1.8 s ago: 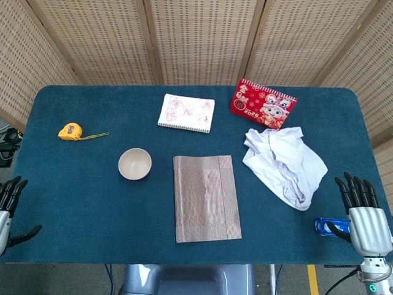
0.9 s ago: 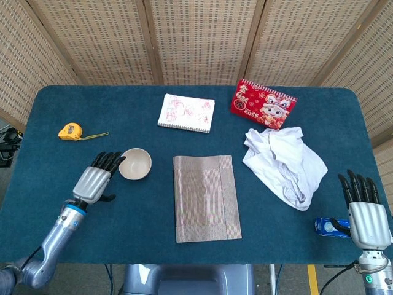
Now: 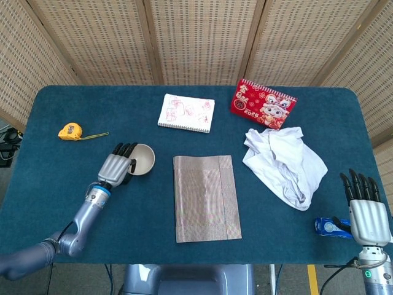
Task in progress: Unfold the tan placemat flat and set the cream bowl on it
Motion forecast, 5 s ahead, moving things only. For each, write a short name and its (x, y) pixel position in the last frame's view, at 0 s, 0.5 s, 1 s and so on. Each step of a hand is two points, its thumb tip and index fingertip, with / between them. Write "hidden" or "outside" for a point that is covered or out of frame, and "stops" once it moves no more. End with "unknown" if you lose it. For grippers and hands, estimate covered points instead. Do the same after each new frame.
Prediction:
cream bowl: (139, 160) (120, 126) (113, 125) stops
left robot hand: (133, 171)/(136, 143) (115, 138)/(113, 111) (111, 135)/(106, 112) (97, 150)/(91, 115) (80, 169)/(72, 124) (54, 201)/(42, 154) (55, 204)/(46, 157) stops
right robot hand: (333, 218)/(341, 174) (333, 216)/(341, 173) (335, 216)/(343, 172) (318, 219)/(314, 180) (293, 221)/(281, 189) (246, 220)/(237, 204) (226, 230)/(216, 215) (225, 226)/(215, 212) (221, 224)/(211, 210) stops

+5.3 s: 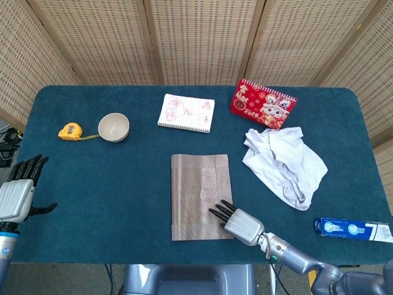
tan placemat: (201, 198) (201, 198) (201, 199) (200, 199) (194, 195) (179, 192) (169, 194) stops
left robot hand: (57, 204)/(48, 157) (57, 204)/(48, 157) (58, 204)/(48, 157) (55, 204)/(45, 157) (54, 202)/(44, 155) (53, 199)/(43, 153) (53, 199)/(44, 153) (58, 202)/(50, 156) (62, 205)/(56, 159) (64, 207)/(60, 161) (66, 208)/(62, 162)
right robot hand: (221, 225)/(209, 210) (223, 225)/(211, 210) (211, 219)/(196, 202) (169, 222)/(150, 209) (126, 222)/(106, 209) (101, 217)/(80, 204) (89, 206)/(71, 195) (133, 200)/(117, 190) (184, 208)/(172, 198) (201, 229)/(192, 218) (201, 236)/(192, 224)

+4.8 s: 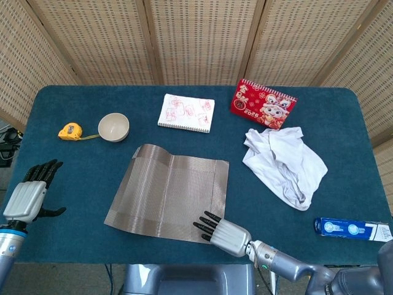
tan placemat: (170, 195) (170, 195) (170, 195) (170, 195) (172, 196) (177, 198) (187, 203) (193, 207) (195, 209) stops
left robot hand: (66, 208)/(63, 162) (65, 208)/(62, 162) (65, 208)/(61, 162) (65, 208)/(62, 162) (65, 208)/(62, 162) (66, 209)/(63, 163) (67, 210)/(65, 164) (68, 211)/(66, 165) (69, 211)/(67, 166) (68, 210)/(66, 164) (73, 200)/(72, 155)
right robot hand: (202, 235)/(193, 224) (199, 237)/(190, 225) (197, 235)/(188, 223) (196, 232)/(187, 219) (198, 231)/(186, 216) (208, 231)/(194, 217) (224, 235)/(208, 221) (233, 233)/(217, 220) (235, 233)/(218, 220) (240, 228)/(224, 216) (261, 219)/(247, 199)

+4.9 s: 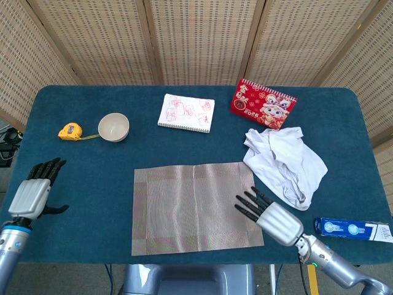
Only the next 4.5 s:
cream bowl: (114, 127) (114, 127) (114, 127) (114, 127) (118, 128) (128, 124) (162, 145) (198, 191) (197, 208) (189, 212)
left robot hand: (68, 206)/(66, 161) (95, 175)/(96, 131) (112, 155)/(115, 115) (111, 154)/(114, 118) (118, 140)/(117, 117) (124, 132)/(123, 109) (151, 155)/(159, 127) (185, 197)/(201, 171) (184, 213)/(203, 190) (167, 219)/(197, 192)
right robot hand: (252, 221)/(235, 206) (300, 214)/(292, 173) (307, 213)/(305, 173) (309, 211)/(309, 171) stops

